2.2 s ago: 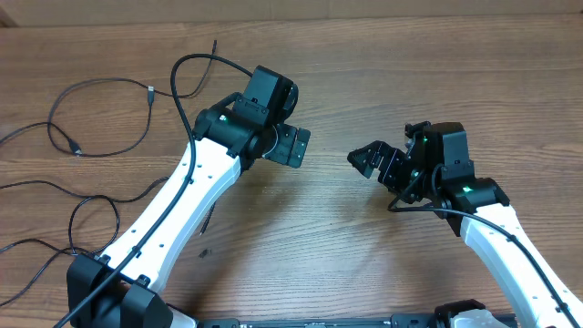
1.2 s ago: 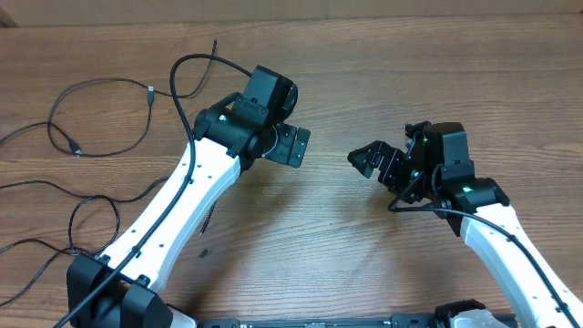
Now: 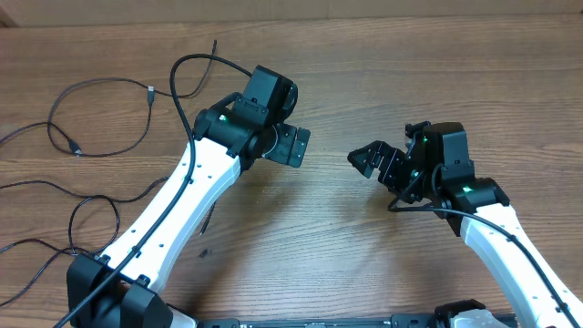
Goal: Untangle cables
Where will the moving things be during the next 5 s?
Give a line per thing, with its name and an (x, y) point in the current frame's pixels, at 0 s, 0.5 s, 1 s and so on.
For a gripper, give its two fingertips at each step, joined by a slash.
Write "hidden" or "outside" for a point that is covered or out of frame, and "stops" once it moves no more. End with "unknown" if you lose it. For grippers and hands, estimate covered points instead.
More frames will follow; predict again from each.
robot's left gripper: (254, 131)/(299, 145) (254, 131)/(299, 145) (254, 131)/(299, 145) (249, 124)/(297, 139) (231, 82)/(288, 96) (181, 116)/(237, 132) (166, 173)/(218, 183) (176, 190)/(223, 196) stops

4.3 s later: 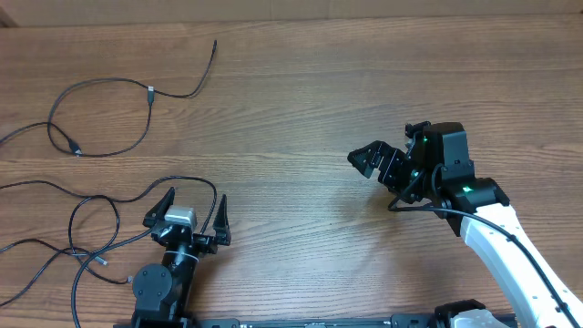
robot's right gripper: (351, 157)/(380, 176) (351, 157)/(380, 176) (351, 157)/(380, 176) (351, 157)/(380, 176) (351, 157)/(380, 176) (351, 157)/(380, 176) (351, 157)/(380, 176) (351, 157)/(380, 176) (351, 157)/(380, 176) (352, 157)/(380, 176) (375, 170)/(409, 191)

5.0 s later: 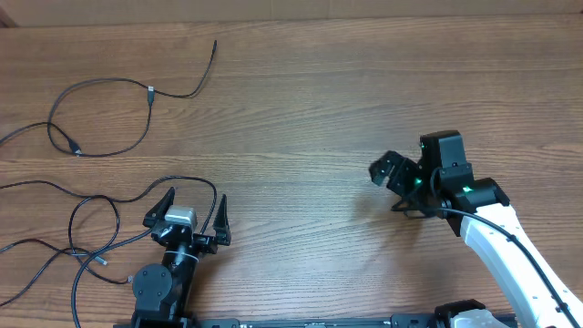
robot's right gripper: (375, 170)/(409, 191) (406, 143)/(444, 164) (415, 155)/(464, 150) (407, 180)/(454, 173) (416, 183)/(463, 181) stops

